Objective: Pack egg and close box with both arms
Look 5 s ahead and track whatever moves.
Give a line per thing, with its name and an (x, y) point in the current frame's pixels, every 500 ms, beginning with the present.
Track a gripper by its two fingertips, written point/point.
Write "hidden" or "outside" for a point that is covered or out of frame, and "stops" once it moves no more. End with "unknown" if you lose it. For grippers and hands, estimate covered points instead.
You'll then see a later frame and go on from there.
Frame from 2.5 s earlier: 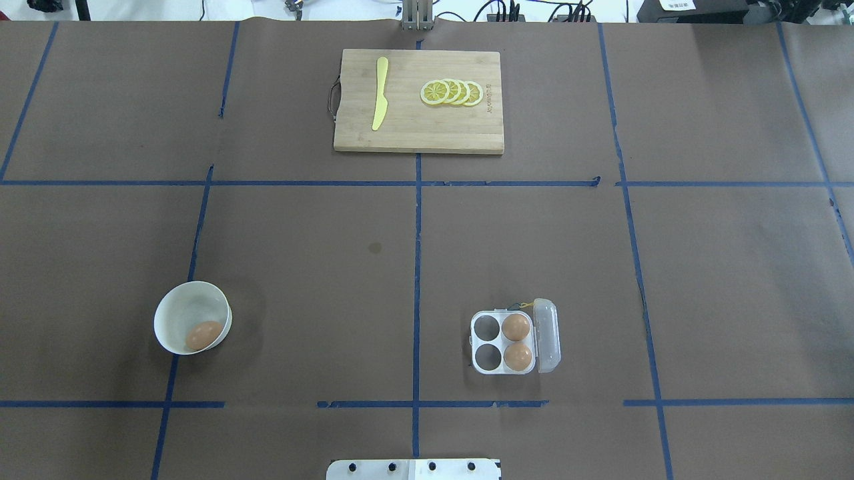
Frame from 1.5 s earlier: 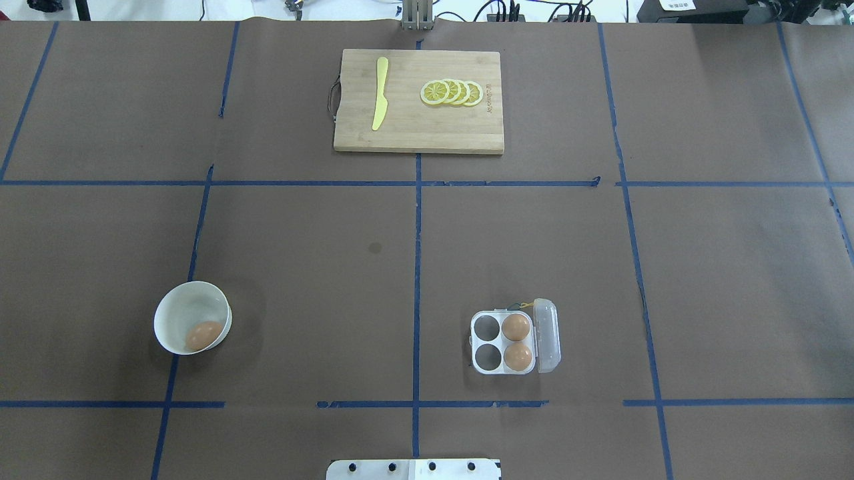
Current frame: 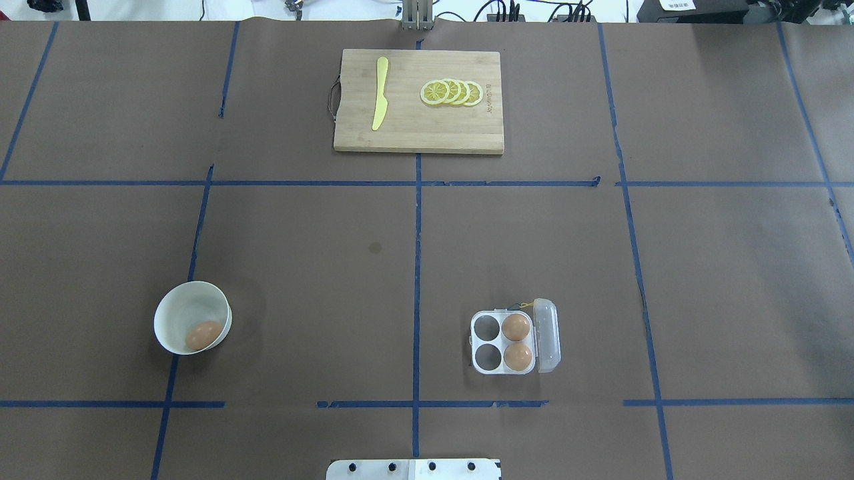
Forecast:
brown egg: (203, 335) (203, 335) (203, 335) (203, 335) (203, 335) (203, 335) (199, 333) (186, 326) (182, 323) stops
robot's left gripper: outside outside (70, 213)/(97, 254) (136, 261)/(154, 295) (177, 294)/(196, 325) (187, 300)/(204, 325) (191, 305)/(209, 331) (191, 308)/(208, 335) (184, 304)/(204, 334) stops

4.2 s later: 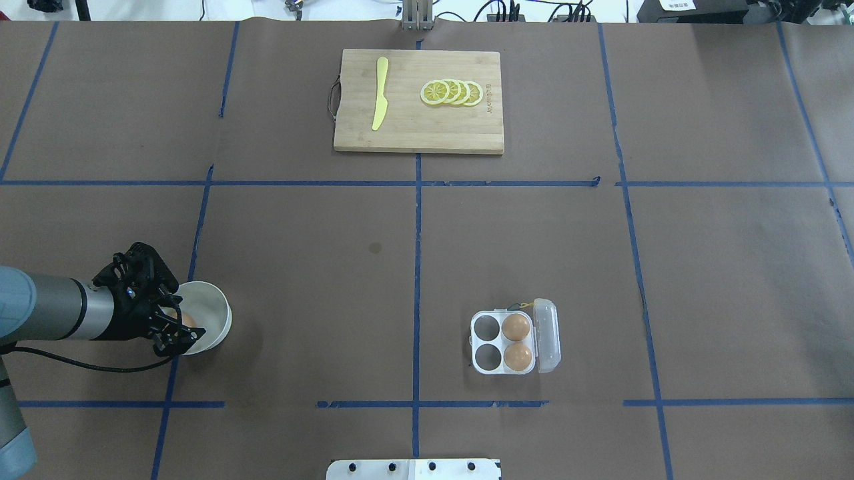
brown egg: (183, 323) (180, 323) (177, 324) (175, 324) (173, 322) (172, 317) (181, 284) (224, 253) (308, 251) (415, 287) (474, 317)
robot's left gripper: (182, 304)/(203, 335) (183, 307)/(203, 337) (183, 304)/(205, 336) (184, 308)/(206, 341) (180, 306)/(202, 339) (180, 306)/(198, 333) (175, 273)/(194, 300) (220, 238)/(241, 266) (309, 231)/(337, 242) (411, 288)/(439, 283) (468, 314)/(495, 306)

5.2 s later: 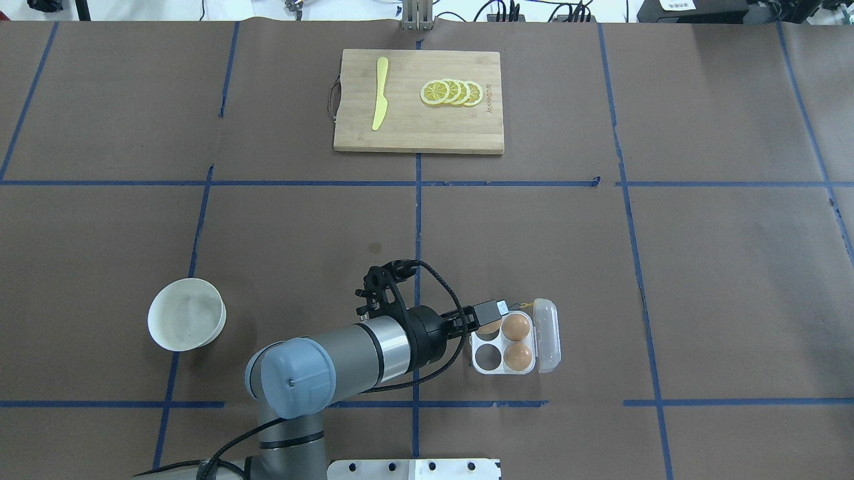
robot's left gripper: (478, 316)/(505, 308) (483, 317)/(510, 308) (483, 316)/(510, 307) (487, 322)/(515, 313) (487, 322)/(515, 314) (486, 323)/(513, 315) (481, 323)/(513, 315) (479, 323)/(515, 315) (461, 319)/(507, 316) (379, 258)/(431, 265) (220, 149)/(267, 174)

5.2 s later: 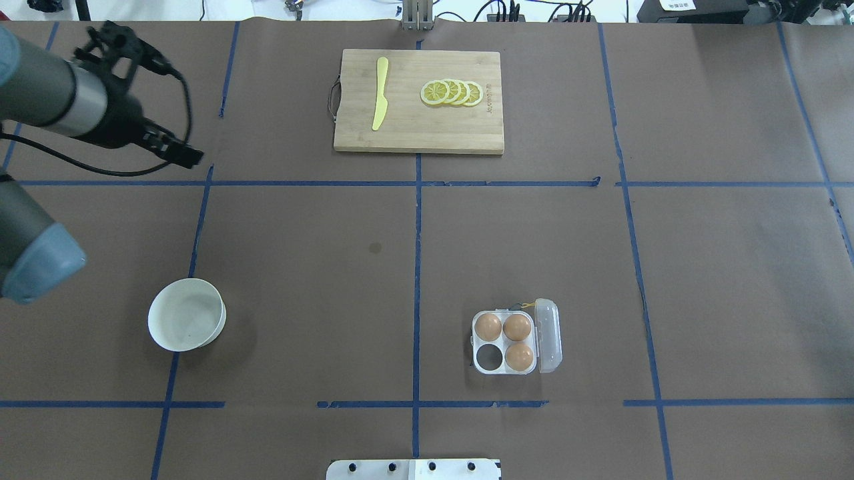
robot's left gripper: (148, 129)/(193, 158) outside outside outside outside outside outside stops
robot's right gripper: outside outside outside outside outside (836, 229)/outside (704, 271)/(708, 271) (575, 298)/(575, 298) (514, 321)/(514, 321) (540, 284)/(540, 284) (663, 242)/(666, 242)

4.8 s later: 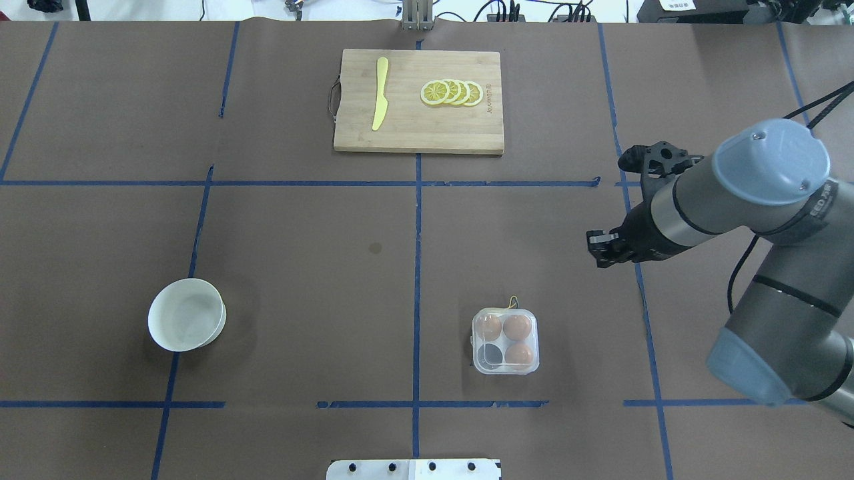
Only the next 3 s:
robot's right gripper: (599, 263)/(599, 263) (748, 212)/(755, 211) outside outside outside stops

